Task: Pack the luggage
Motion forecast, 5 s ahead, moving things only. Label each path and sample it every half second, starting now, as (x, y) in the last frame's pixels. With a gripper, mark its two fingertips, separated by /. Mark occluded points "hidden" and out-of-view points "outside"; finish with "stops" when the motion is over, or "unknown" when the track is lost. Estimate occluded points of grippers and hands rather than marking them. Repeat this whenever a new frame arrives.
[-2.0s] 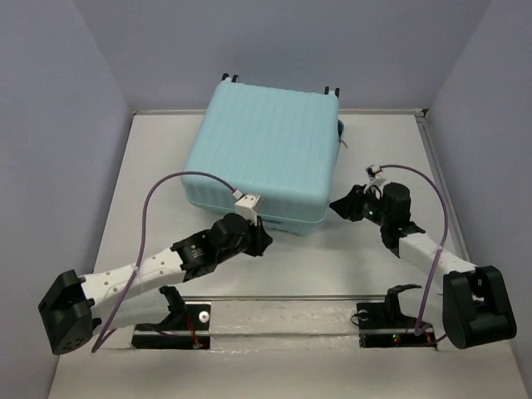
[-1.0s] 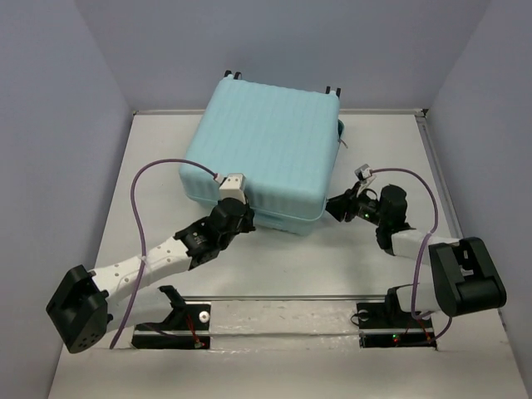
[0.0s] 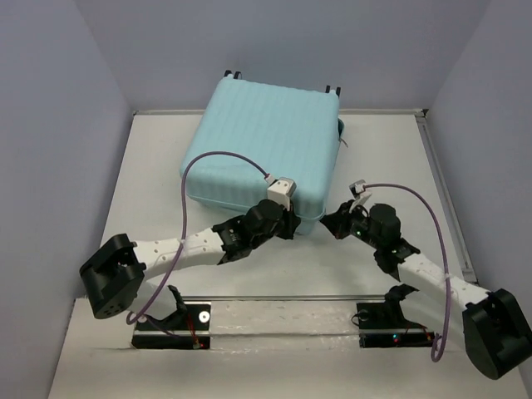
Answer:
light blue wheeled suitcase: (263, 154) (267, 150) (264, 146) (264, 146) (272, 148) (283, 151) (288, 155) (290, 156) (288, 156) (280, 156) (281, 154)
robot's left gripper: (298, 218)/(298, 218) (299, 212)/(299, 212) (263, 187)/(267, 187) (163, 147)/(166, 145) (191, 158)/(193, 156) (201, 169)/(204, 168) (212, 176)/(215, 175) (215, 185)/(217, 184) (241, 200)/(244, 200) (276, 226)/(280, 227) (289, 205)/(293, 206)
robot's right gripper: (318, 219)/(318, 219) (309, 234)/(309, 234) (288, 229)/(288, 229) (290, 230)/(290, 230) (260, 221)/(260, 221) (205, 217)/(205, 217) (264, 220)/(264, 220) (392, 134)/(392, 134) (348, 121)/(348, 121) (303, 90)/(316, 94) (322, 128)/(322, 128)

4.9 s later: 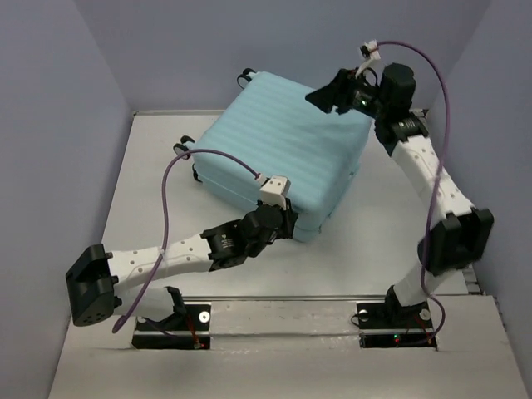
light blue wheeled suitcase: (281, 155) (282, 152) (282, 152) (282, 152) (282, 152) (282, 152) (282, 151) (284, 140) (280, 146) (280, 147) (270, 151)
robot's left gripper: (292, 212)/(296, 213) (278, 199)/(282, 200) (281, 219)/(284, 221) (289, 223)/(293, 224) (296, 216)/(300, 217) (304, 213)/(308, 215) (316, 216)/(319, 217) (239, 179)/(263, 174) (179, 141)/(193, 123) (192, 130)/(199, 115) (181, 141)/(185, 129)
robot's right gripper: (304, 95)/(314, 94) (326, 222)/(327, 221) (328, 228)/(335, 227) (321, 227)/(328, 224) (320, 225)/(322, 224) (321, 230)/(321, 230) (299, 235)/(299, 235) (296, 224)/(296, 224) (289, 234)/(289, 234) (289, 235)/(289, 235) (280, 232)/(280, 232)

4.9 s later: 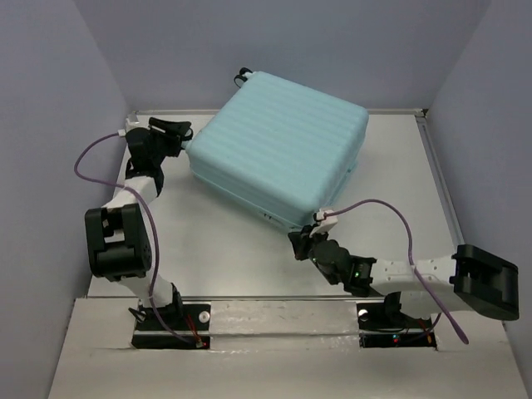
light blue wheeled suitcase: (277, 150) (243, 159) (285, 157) (294, 157) (303, 156) stops
robot's left gripper: (186, 135)/(190, 123) (146, 174)/(153, 159) (199, 181)/(208, 171) (241, 195)/(251, 190) (256, 191)/(266, 188) (250, 189)/(260, 186) (242, 188)/(253, 185) (242, 188)/(253, 185) (241, 188)/(251, 185) (243, 189)/(253, 186) (248, 187)/(261, 186)
robot's right gripper: (286, 234)/(286, 234) (242, 227)/(242, 227) (296, 222)/(296, 222) (314, 219)/(314, 219) (266, 264)/(266, 264) (327, 223)/(338, 222) (329, 214)/(340, 213) (325, 210)/(333, 209) (341, 208)/(341, 208) (317, 218)/(317, 218) (251, 235)/(251, 235)

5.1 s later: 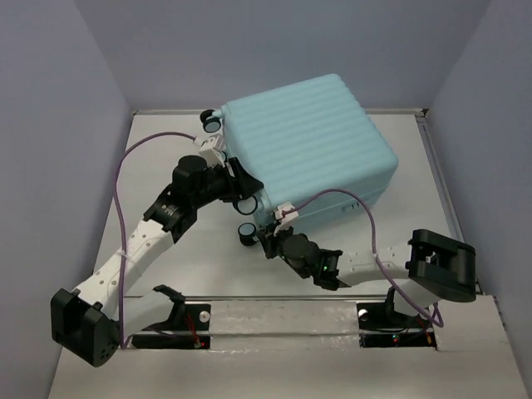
light blue wheeled suitcase: (304, 157) (301, 172) (301, 172) (301, 172) (301, 172) (289, 165) (276, 158) (262, 150) stops
robot's left gripper: (248, 183)/(261, 181) (166, 143)/(190, 131) (183, 156)/(205, 151) (197, 153)/(215, 147) (205, 146)/(216, 140) (201, 156)/(213, 147) (205, 200)/(221, 194) (231, 212)/(245, 211) stops
robot's right gripper: (253, 234)/(253, 234) (266, 259)/(266, 259) (287, 251)/(301, 242) (323, 229)/(323, 229) (338, 222)/(338, 222) (350, 204)/(350, 204) (334, 153)/(345, 157) (342, 173)/(352, 173) (334, 204)/(343, 203) (339, 186)/(347, 184) (335, 180)/(339, 178)

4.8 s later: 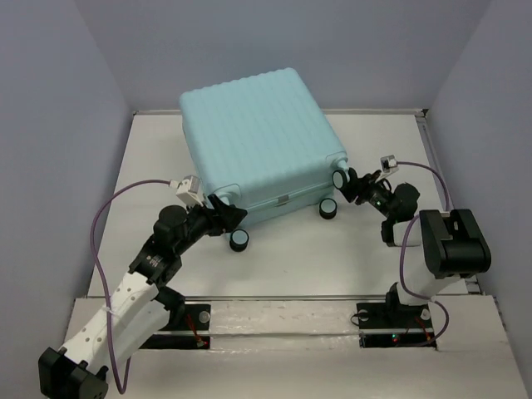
robot's left gripper: (230, 212)/(246, 210) (232, 211)/(247, 209) (234, 211)/(249, 209) (248, 207)/(262, 204) (236, 202)/(251, 200) (229, 179)/(229, 179) (231, 202)/(252, 202) (246, 207)/(264, 205) (238, 198)/(250, 193) (238, 187)/(238, 187) (237, 206)/(257, 203)
robot's right gripper: (335, 182)/(341, 180) (335, 180)/(339, 179) (336, 184)/(336, 184) (289, 215)/(289, 215) (342, 198)/(345, 198) (351, 190)/(361, 193) (348, 188)/(353, 191) (348, 174)/(354, 174) (346, 172)/(353, 169) (344, 171)/(349, 168) (342, 166)/(345, 164)

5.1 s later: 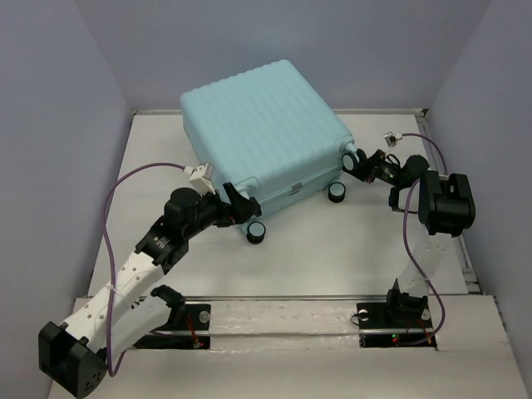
robot's left gripper: (238, 207)/(259, 205) (248, 209)/(266, 207) (255, 210)/(268, 207) (243, 209)/(256, 206) (244, 209)/(257, 207) (217, 196)/(226, 194) (216, 191)/(222, 190) (234, 209)/(255, 210) (242, 209)/(261, 208) (236, 206)/(245, 201) (212, 208)/(224, 203)
robot's right gripper: (343, 167)/(344, 166) (342, 170)/(342, 170) (339, 175)/(339, 175) (335, 179)/(339, 179) (332, 177)/(338, 176) (335, 186)/(345, 185) (333, 176)/(344, 174) (334, 175)/(337, 175) (333, 178)/(333, 178) (326, 183)/(326, 183) (328, 188)/(328, 188)

